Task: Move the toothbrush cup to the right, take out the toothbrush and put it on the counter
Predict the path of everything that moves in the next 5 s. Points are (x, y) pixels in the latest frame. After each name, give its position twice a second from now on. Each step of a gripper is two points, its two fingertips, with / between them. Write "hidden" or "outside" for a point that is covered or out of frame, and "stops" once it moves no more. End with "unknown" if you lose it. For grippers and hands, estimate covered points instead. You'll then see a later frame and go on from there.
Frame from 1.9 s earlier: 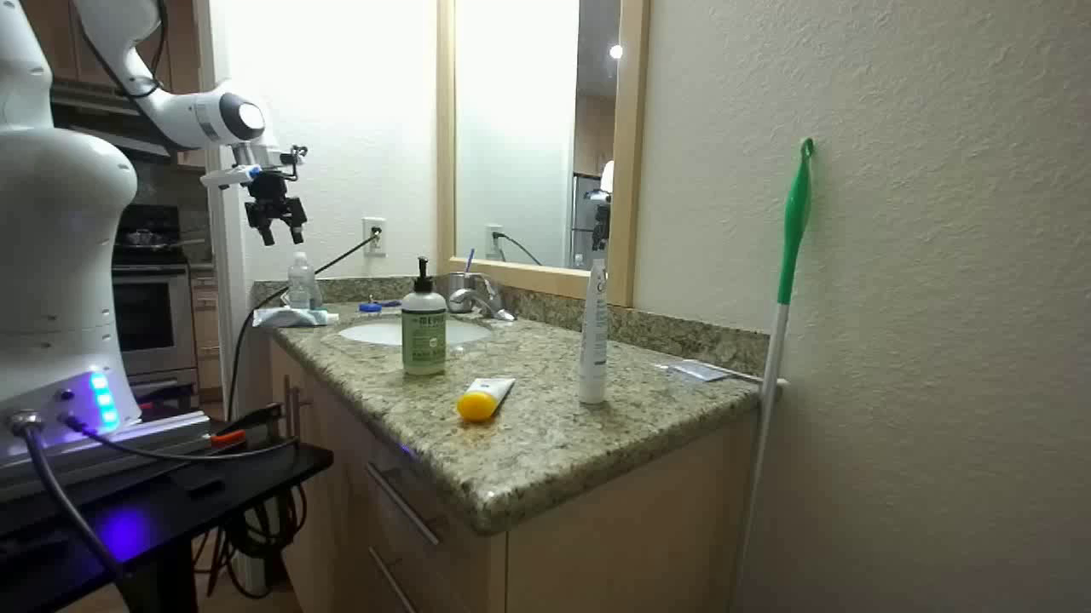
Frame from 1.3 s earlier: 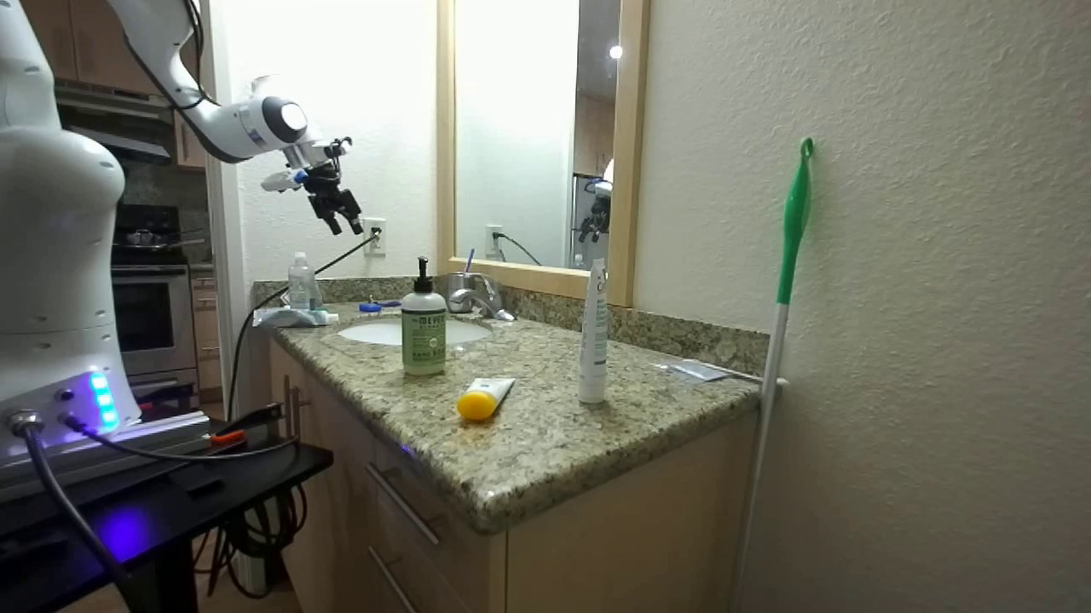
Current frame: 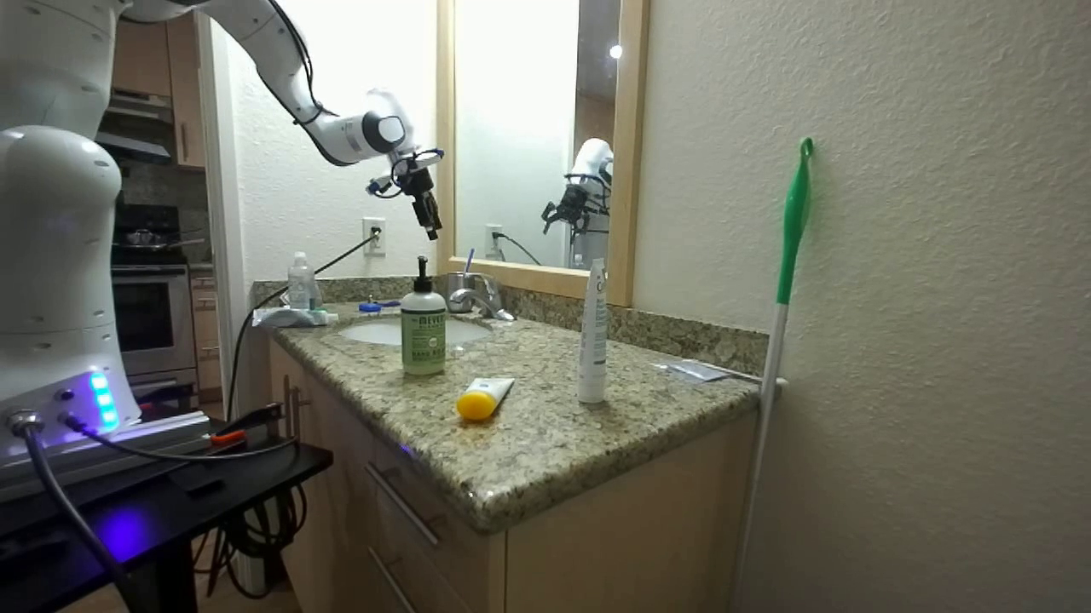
metal cup: (464, 293) (464, 293) (464, 293) (464, 293) (464, 293) (464, 293) (464, 293) (464, 293) (469, 293) (474, 293) (470, 264)
blue toothbrush: (465, 278) (465, 278) (465, 278) (465, 278) (465, 278) (465, 278) (465, 278) (465, 278) (471, 279) (478, 281) (472, 251)
gripper: (434, 239)/(437, 229) (430, 249)/(440, 239) (450, 240)/(469, 230) (440, 249)/(461, 243) (441, 255)/(461, 250) (440, 273)/(459, 268) (439, 278)/(457, 273) (442, 289)/(460, 283) (453, 291)/(464, 285) stops

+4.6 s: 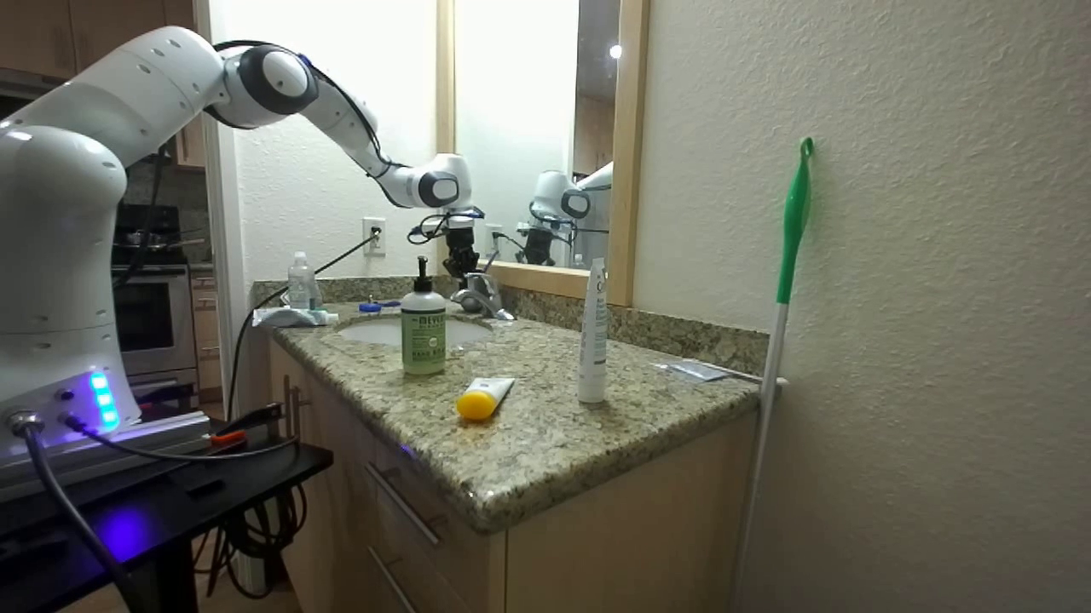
metal cup: (476, 293) (468, 256) (461, 220) (462, 191) (497, 195) (517, 241) (521, 265) (525, 284) (527, 295) (527, 298) (528, 305)
blue toothbrush: (479, 281) (470, 243) (461, 206) (460, 176) (494, 178) (511, 226) (514, 251) (518, 270) (522, 282) (522, 285) (523, 291)
gripper: (463, 291)/(465, 290) (458, 290)/(460, 289) (443, 243)/(445, 243) (446, 175)/(449, 175) (479, 177)/(482, 177) (503, 235)/(506, 235) (503, 261)/(506, 261) (507, 279)/(510, 279) (510, 290)/(513, 290) (509, 293)/(512, 294) (510, 301)/(513, 301)

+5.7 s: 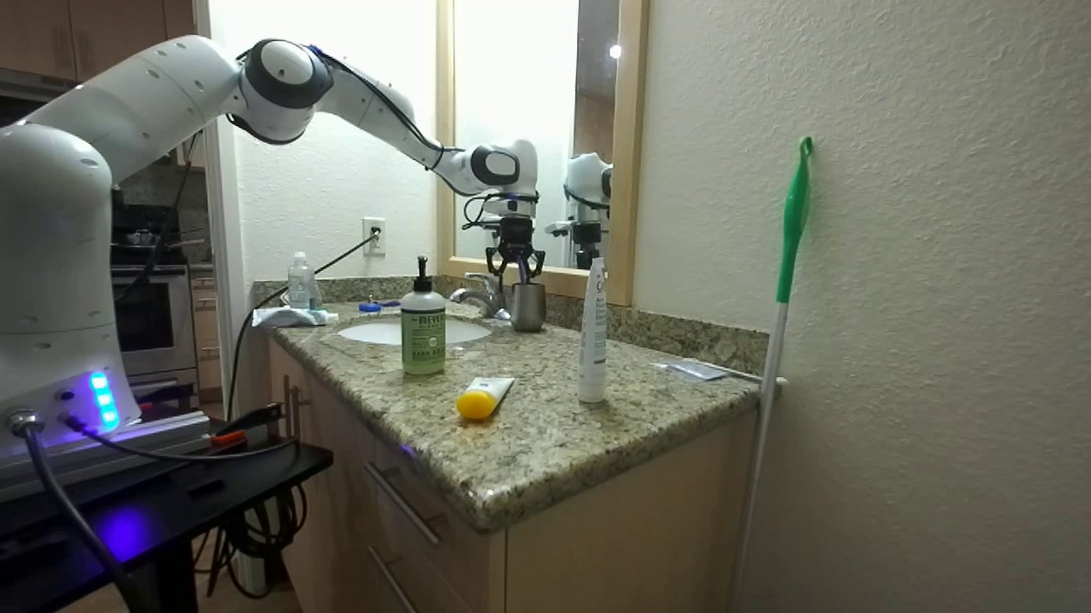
gripper: (502, 295)/(525, 295) (494, 259)/(529, 257) (485, 203)/(521, 197) (464, 197)/(506, 198) (476, 224)/(516, 223) (489, 247)/(528, 245) (494, 258)/(533, 257) (494, 263)/(533, 262) (495, 269)/(533, 267) (502, 274)/(527, 272) (511, 275)/(517, 275)

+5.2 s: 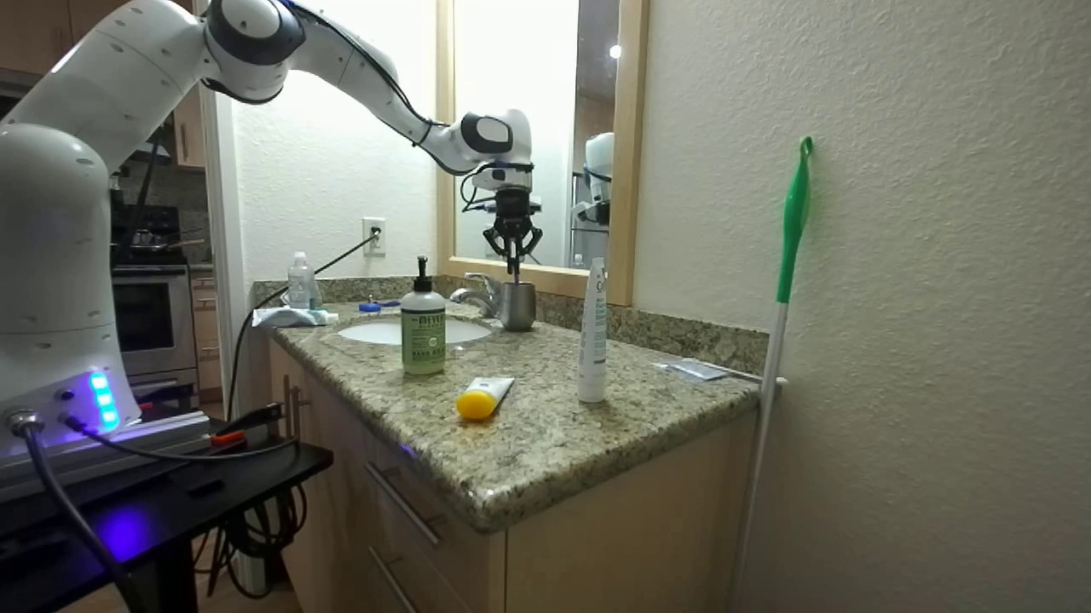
blue toothbrush: (516, 291) (515, 259) (509, 228) (501, 196) (494, 204) (538, 235) (563, 265) (559, 284) (557, 296) (553, 309) (550, 316)
gripper: (511, 275)/(517, 275) (512, 253)/(517, 252) (491, 178)/(497, 178) (477, 115)/(483, 113) (471, 152)/(478, 148) (510, 177)/(517, 173) (541, 229)/(547, 225) (534, 246)/(539, 243) (536, 267)/(542, 264) (531, 289)/(536, 287) (530, 302)/(536, 300)

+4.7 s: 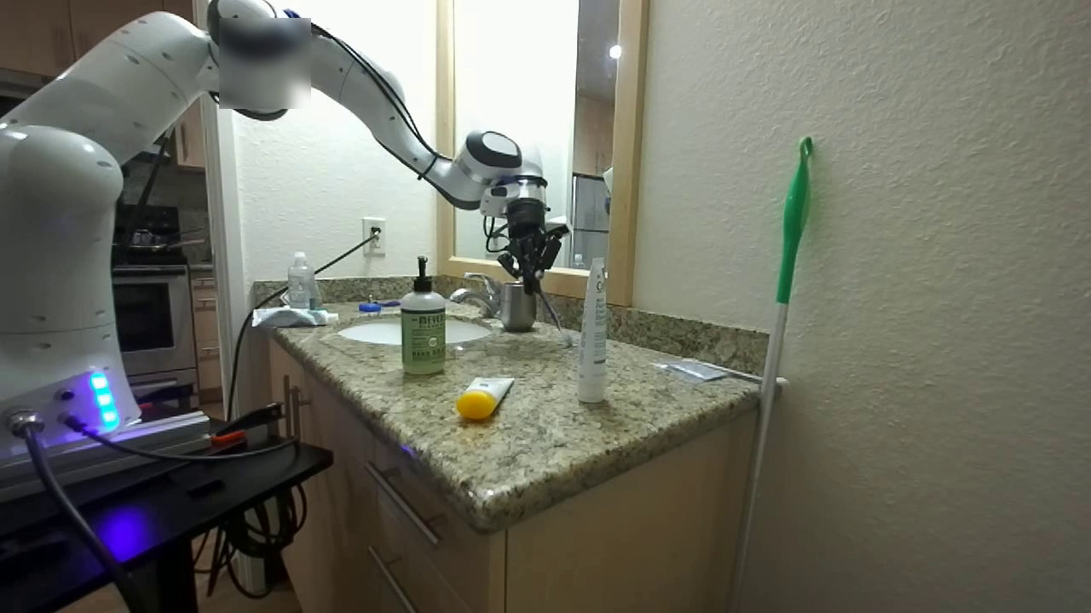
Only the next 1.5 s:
blue toothbrush: (551, 313) (549, 318) (545, 335) (541, 352)
gripper: (530, 294)/(536, 292) (528, 303)/(533, 301) (512, 304)/(524, 301) (506, 296)/(540, 287)

